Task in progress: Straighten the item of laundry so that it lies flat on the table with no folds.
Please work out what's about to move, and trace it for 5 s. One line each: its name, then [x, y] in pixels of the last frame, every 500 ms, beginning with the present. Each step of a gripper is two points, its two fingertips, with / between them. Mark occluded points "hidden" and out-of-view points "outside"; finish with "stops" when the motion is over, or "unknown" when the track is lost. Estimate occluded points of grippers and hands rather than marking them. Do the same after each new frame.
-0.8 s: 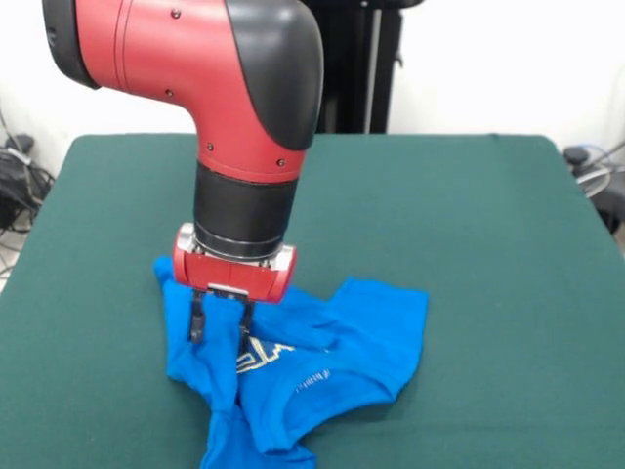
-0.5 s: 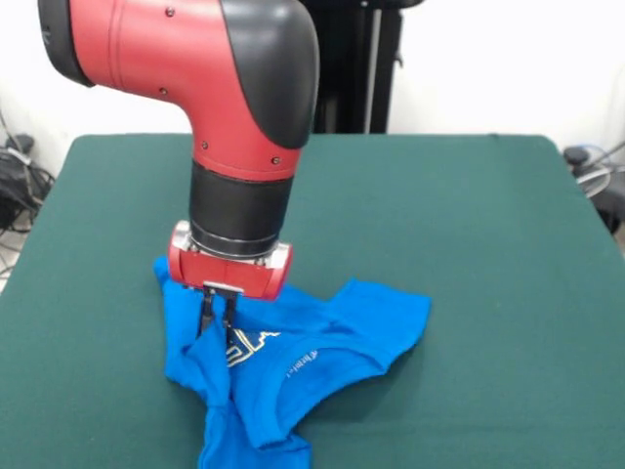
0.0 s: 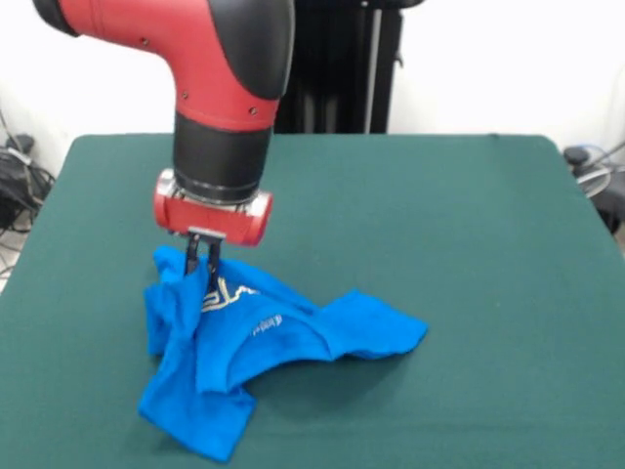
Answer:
blue T-shirt: [256, 340] [286, 300] [318, 261] [344, 234] [335, 215] [288, 201] [242, 205] [231, 215] [236, 222] stops
gripper: [202, 288]/[202, 288] [242, 250]/[242, 250] [303, 198]/[303, 198] [332, 177]/[332, 177] [313, 162]/[313, 162] [222, 157]/[222, 157] [166, 184]/[166, 184] [163, 230]/[163, 230] [170, 252]/[169, 251] [183, 259]/[150, 251] [183, 260]/[150, 252]

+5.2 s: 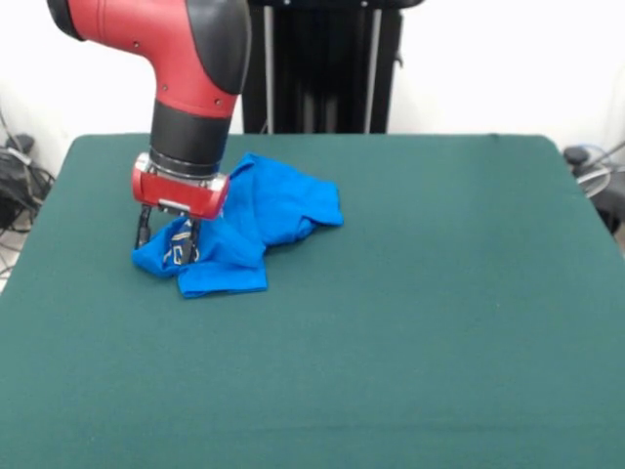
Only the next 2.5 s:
blue T-shirt: [237, 223] [263, 237] [291, 241] [293, 245] [291, 251] [292, 257]
gripper: [184, 261]/[150, 253] [257, 255]/[223, 247] [338, 261]/[302, 253] [351, 264]/[315, 257] [327, 263]/[292, 254] [243, 269]/[209, 258]

